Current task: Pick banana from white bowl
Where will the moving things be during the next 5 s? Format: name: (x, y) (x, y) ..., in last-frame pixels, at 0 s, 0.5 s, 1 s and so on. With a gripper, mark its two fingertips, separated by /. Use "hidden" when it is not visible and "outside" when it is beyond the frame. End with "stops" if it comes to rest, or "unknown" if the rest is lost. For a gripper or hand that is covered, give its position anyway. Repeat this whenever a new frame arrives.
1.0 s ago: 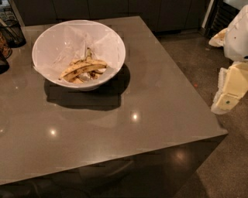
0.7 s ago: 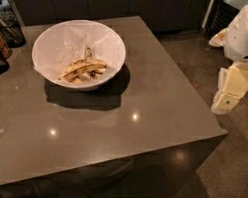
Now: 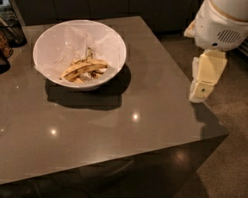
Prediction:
robot gripper: (196, 100)/(186, 34) (183, 86)/(172, 20) (167, 75)/(153, 10) (150, 65)/(132, 3) (136, 57)/(119, 0) (124, 50)/(110, 0) (112, 49)/(101, 1) (107, 52)/(97, 7) (104, 57)/(96, 14) (99, 60)/(92, 24) (95, 64)/(90, 31)

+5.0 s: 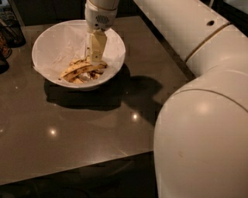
spotted ripe banana: (83, 68) (83, 68) (83, 68) (83, 68) (83, 68) (83, 68) (84, 66) (86, 65) (89, 64) (91, 61) (91, 63)
robot gripper: (95, 64)/(90, 31) (93, 68)/(89, 37) (90, 71)/(87, 41) (88, 74)/(85, 46) (86, 76)/(84, 51) (85, 76)/(84, 55) (87, 73)/(85, 56) (88, 71)/(87, 58) (91, 70)/(90, 57) (93, 69)/(92, 55) (92, 71)/(91, 55)

